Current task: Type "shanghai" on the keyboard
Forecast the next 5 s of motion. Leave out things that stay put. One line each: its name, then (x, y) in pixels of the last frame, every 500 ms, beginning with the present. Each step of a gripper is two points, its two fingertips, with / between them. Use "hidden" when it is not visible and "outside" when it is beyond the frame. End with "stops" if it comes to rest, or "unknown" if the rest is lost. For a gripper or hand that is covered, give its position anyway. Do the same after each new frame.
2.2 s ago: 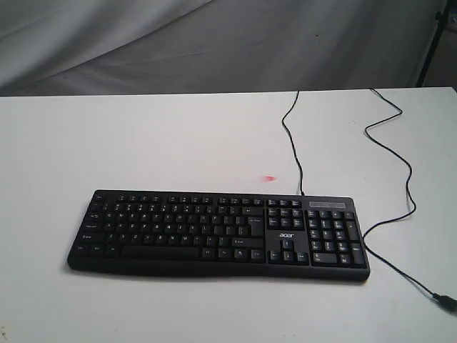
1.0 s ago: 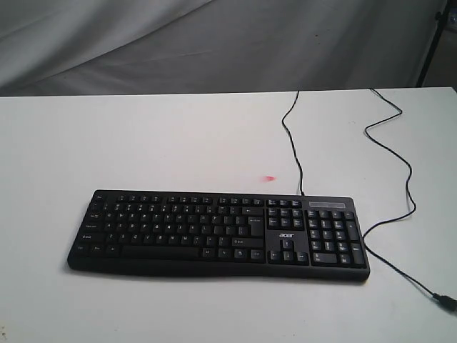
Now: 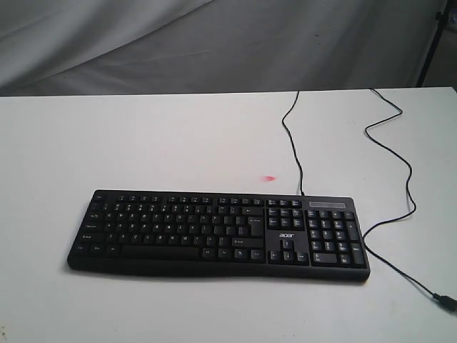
robot's right gripper: outside outside outside outside outside outside (117, 87)/(117, 87) (88, 167)/(88, 167) (93, 209)/(93, 209) (93, 213)/(93, 213) (100, 217)/(100, 217)

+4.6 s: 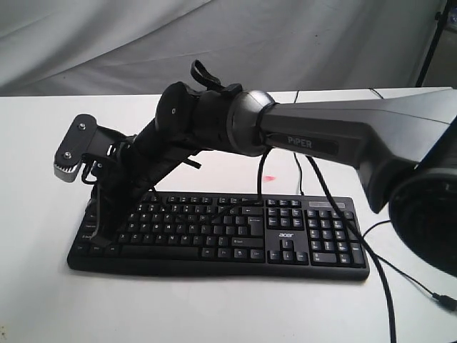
robot's right gripper: (93, 213)/(93, 213) (100, 216)/(100, 216) (110, 223)/(110, 223) (114, 224)/(114, 224) (114, 225)/(114, 225) (116, 227)/(116, 227) (116, 225)/(116, 225) (120, 224)/(120, 224) (152, 217)/(152, 217) (158, 217)/(158, 217) (160, 223)/(160, 223)

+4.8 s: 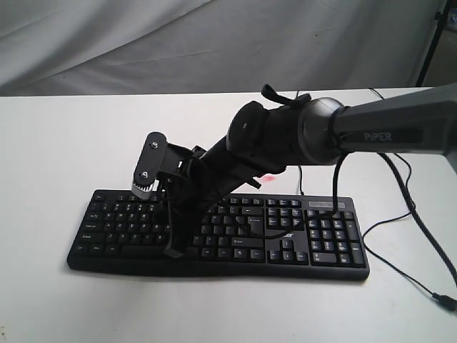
robot's right gripper: (159, 220)/(159, 220) (161, 224)/(161, 224) (162, 225)/(162, 225) (162, 224)/(162, 224) (164, 228)/(164, 228) (160, 214)/(160, 214) (111, 216)/(111, 216) (93, 216)/(93, 216) (100, 223)/(100, 223) (99, 227)/(99, 227) (102, 226)/(102, 226)

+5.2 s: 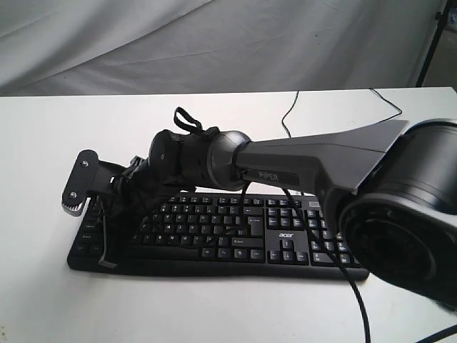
robot's right gripper: (104, 228)/(104, 228) (97, 214)/(97, 214) (97, 214)/(97, 214) (151, 218)/(151, 218) (170, 225)/(170, 225) (167, 225)/(167, 225) (163, 228)/(163, 228) (166, 235)/(166, 235) (167, 236)/(167, 236) (168, 240)/(168, 240) (162, 221)/(162, 221)

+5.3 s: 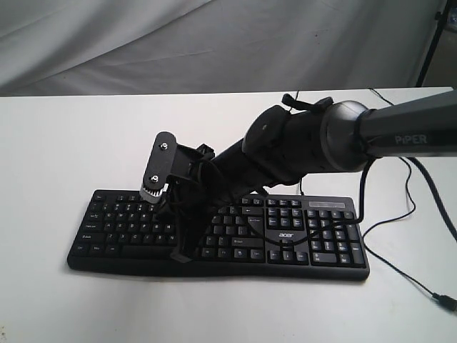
robot's right gripper: (161, 218)/(161, 218) (160, 218)/(160, 218) (151, 216)/(151, 216) (146, 209)/(146, 209) (148, 220)/(148, 220) (150, 226)/(150, 226) (152, 229)/(152, 229) (146, 214)/(146, 214) (146, 215)/(146, 215) (162, 216)/(162, 216) (162, 218)/(162, 218)

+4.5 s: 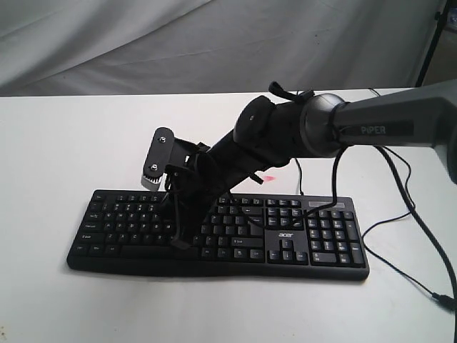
robot's right gripper: (162, 216)/(162, 216) (162, 218)/(162, 218) (163, 222)/(163, 222) (163, 225)/(163, 225) (163, 226)/(163, 226) (160, 218)/(160, 218) (140, 220)/(140, 220) (94, 223)/(94, 223) (101, 225)/(101, 225) stops

